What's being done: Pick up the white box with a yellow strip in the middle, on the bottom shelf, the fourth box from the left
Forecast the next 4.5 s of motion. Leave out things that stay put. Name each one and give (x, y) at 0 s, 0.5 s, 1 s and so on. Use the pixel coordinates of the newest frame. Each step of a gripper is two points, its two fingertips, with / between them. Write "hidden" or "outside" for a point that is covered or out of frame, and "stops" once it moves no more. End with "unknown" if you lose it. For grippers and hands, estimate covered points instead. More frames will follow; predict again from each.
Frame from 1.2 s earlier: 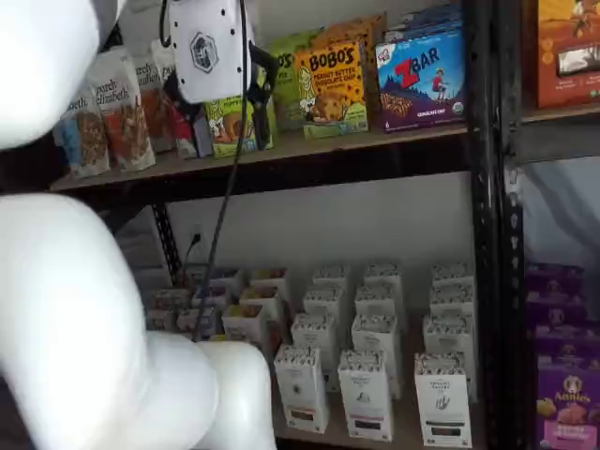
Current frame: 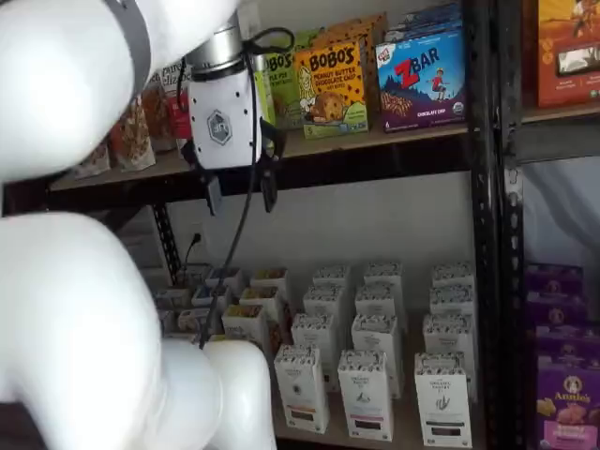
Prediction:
gripper: (219, 205)/(270, 202) (224, 235)/(271, 234) (230, 267)/(273, 267) (248, 287)/(289, 287) (261, 302)/(300, 304) (269, 312)/(306, 313) (268, 329)/(304, 331) (269, 346)/(304, 346) (265, 356)/(300, 357) (269, 356)/(302, 357)

